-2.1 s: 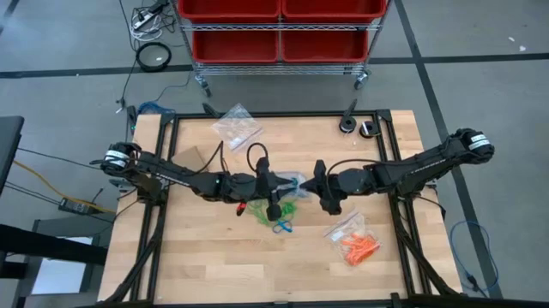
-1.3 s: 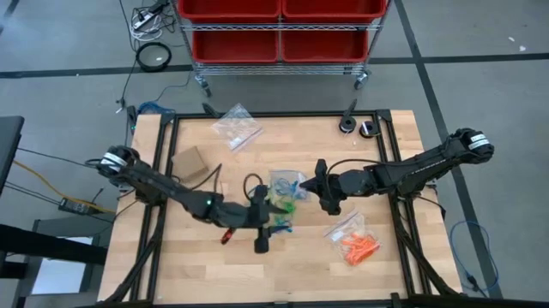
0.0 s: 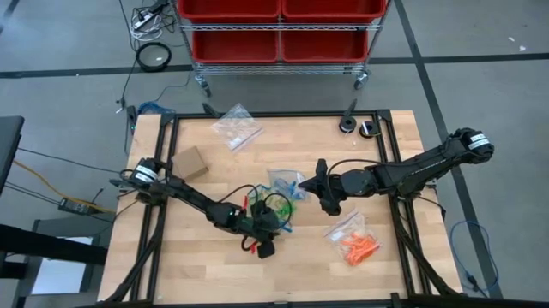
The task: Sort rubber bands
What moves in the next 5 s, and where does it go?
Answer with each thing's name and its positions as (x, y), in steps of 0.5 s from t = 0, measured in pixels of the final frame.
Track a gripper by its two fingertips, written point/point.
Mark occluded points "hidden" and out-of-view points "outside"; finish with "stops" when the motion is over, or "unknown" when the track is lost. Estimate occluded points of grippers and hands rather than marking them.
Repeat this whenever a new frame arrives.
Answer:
clear zip bag with blue rubber bands: (287, 185) (287, 185) (287, 185) (287, 185) (287, 185) (287, 186) (288, 187) (289, 187) (288, 184) (291, 170) (294, 167)
bright blue rubber band: (283, 227) (283, 227) (285, 230) (290, 235) (297, 215) (295, 175) (288, 185) (287, 188) stops
robot's left gripper: (278, 228)/(279, 235) (278, 230)/(279, 235) (279, 238)/(279, 238) (287, 236)/(287, 236) (294, 211)/(294, 211) (293, 173)/(293, 173) (285, 175)/(285, 175) (283, 166)/(285, 176) (262, 172)/(266, 182) (257, 187)/(261, 195) (254, 186)/(257, 194)
robot's right gripper: (299, 186)/(299, 186) (299, 186)/(299, 186) (299, 186)/(299, 186) (299, 187)/(299, 187) (299, 187)/(299, 187) (299, 187)/(299, 187) (299, 187)/(299, 187) (299, 187)/(299, 187) (299, 184)/(299, 184) (301, 167)/(301, 167) (305, 164)/(305, 164)

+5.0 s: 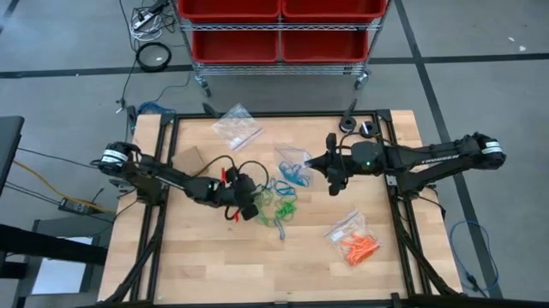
clear zip bag with blue rubber bands: (294, 167) (294, 169) (294, 171) (294, 171) (296, 174) (298, 176) stops
thin blue rubber band: (259, 191) (259, 191) (261, 190) (265, 187) hidden hidden hidden hidden hidden hidden (278, 185)
robot's left gripper: (254, 186)/(257, 194) (258, 180)/(261, 186) (258, 184)/(260, 190) (264, 184)/(264, 185) (266, 179)/(266, 179) (287, 152)/(287, 152) (299, 151)/(299, 151) (300, 162)/(300, 163) (296, 167)/(297, 176) (280, 163)/(283, 175) (281, 191)/(283, 202)
robot's right gripper: (305, 164)/(305, 164) (306, 165)/(306, 165) (305, 168)/(305, 168) (305, 168)/(305, 168) (306, 171)/(306, 171) (309, 178)/(309, 178) stops

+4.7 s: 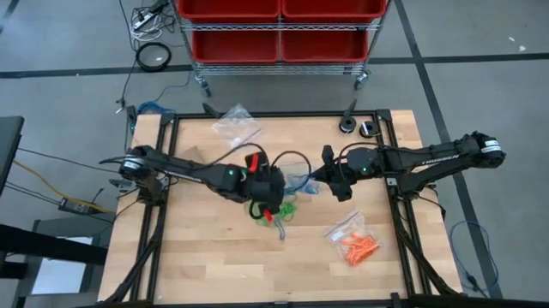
robot's left gripper: (274, 171)/(277, 183) (283, 210)/(284, 221) (284, 225)/(283, 235) (279, 228)/(278, 236) (280, 235)/(280, 235) (289, 228)/(289, 229) (277, 223)/(275, 234) (274, 224)/(272, 234) (274, 233)/(274, 233) (288, 224)/(288, 224) (290, 164)/(290, 164)

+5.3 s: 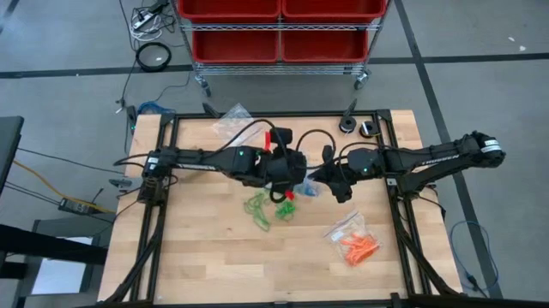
clear zip bag with blue rubber bands: (300, 181) (301, 181) (304, 177) (308, 171) (311, 167) (312, 170) (311, 172) (311, 174) stops
robot's left gripper: (295, 152)/(295, 152) (292, 165)/(292, 165) (292, 166)/(291, 172) (271, 159)/(270, 170) (276, 170)/(275, 181) (271, 183)/(271, 193) (271, 187)/(271, 189) (276, 189)/(276, 189) (260, 189)/(260, 190) (261, 187)/(262, 192) (266, 181)/(268, 186)
robot's right gripper: (308, 178)/(308, 178) (309, 178)/(309, 178) (308, 178)/(308, 178) (309, 172)/(309, 172) (322, 162)/(322, 162) (321, 166)/(321, 166) (319, 169)/(319, 169) stops

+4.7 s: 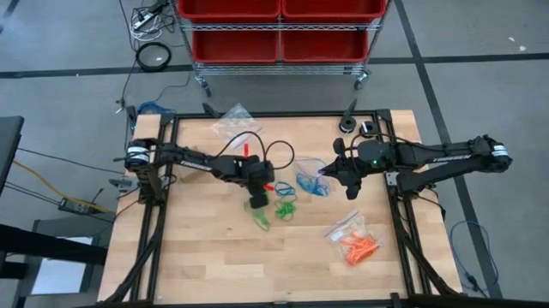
thin blue rubber band: (278, 185) (278, 185) (278, 185) (290, 161) (308, 157) (316, 160) (314, 178) stops
robot's left gripper: (264, 183)/(265, 188) (267, 182)/(268, 188) (266, 184)/(266, 185) (281, 170)/(281, 170) (310, 151)/(310, 151) (313, 160)/(313, 162) (308, 160)/(310, 168) (285, 147)/(288, 158) (274, 162)/(278, 171) (272, 173)/(277, 181) (274, 179)/(279, 186)

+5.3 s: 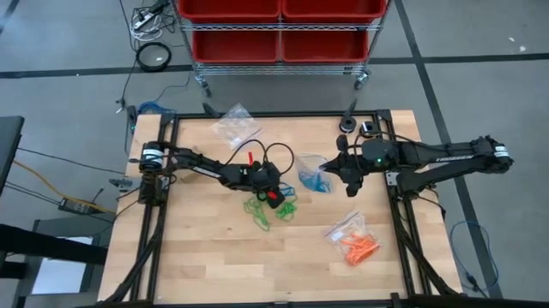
bright blue rubber band: (286, 190) (287, 190) hidden hidden hidden hidden hidden (313, 182) stops
robot's left gripper: (274, 182)/(278, 188) (282, 187)/(282, 187) (286, 181)/(286, 181) (296, 163)/(296, 163) (306, 144)/(306, 144) (305, 155)/(305, 156) (308, 152)/(309, 161) (294, 160)/(296, 170) (288, 181)/(290, 189) (287, 190)/(290, 198) (281, 190)/(283, 197)

